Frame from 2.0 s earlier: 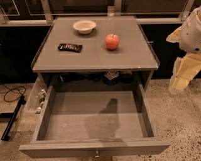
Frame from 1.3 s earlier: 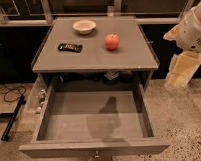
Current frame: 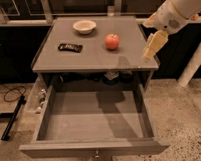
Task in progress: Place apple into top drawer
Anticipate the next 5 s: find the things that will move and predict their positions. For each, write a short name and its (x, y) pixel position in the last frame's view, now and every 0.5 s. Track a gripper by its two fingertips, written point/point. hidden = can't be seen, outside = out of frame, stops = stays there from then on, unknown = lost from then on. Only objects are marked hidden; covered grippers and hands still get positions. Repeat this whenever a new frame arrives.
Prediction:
robot gripper: (145, 61)/(143, 24) (140, 56)/(141, 25) (136, 52)/(139, 26) (130, 49)/(136, 26) (123, 50)/(132, 26) (119, 51)/(131, 29) (116, 52)/(131, 32) (114, 51)/(128, 30) (113, 50)/(126, 29) (113, 50)/(123, 30) (111, 49)/(120, 31)

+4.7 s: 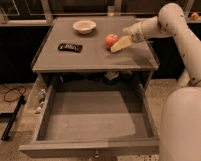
red apple: (112, 42) (112, 42) (112, 42) (111, 42) (111, 42) (111, 42) (112, 41) (115, 41) (123, 46) (131, 56) (137, 69)
robot gripper: (112, 50)/(123, 30) (110, 48)/(119, 31) (110, 46)/(116, 33) (110, 44)/(114, 35) (110, 44)/(113, 35) (109, 44)/(113, 35) (110, 44)/(114, 33) (114, 44)/(117, 32) (121, 51)/(125, 36) (129, 62)/(134, 45) (134, 75)/(140, 58)

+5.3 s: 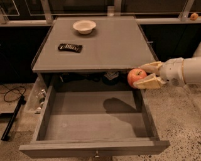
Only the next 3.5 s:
red apple: (137, 78) (131, 85) (124, 92) (117, 98) (110, 105) stops
robot gripper: (135, 85)/(140, 67) (129, 91)/(134, 74) (122, 98)/(127, 82) (114, 105)/(120, 89) (107, 112)/(113, 96) (106, 113)/(112, 98) stops

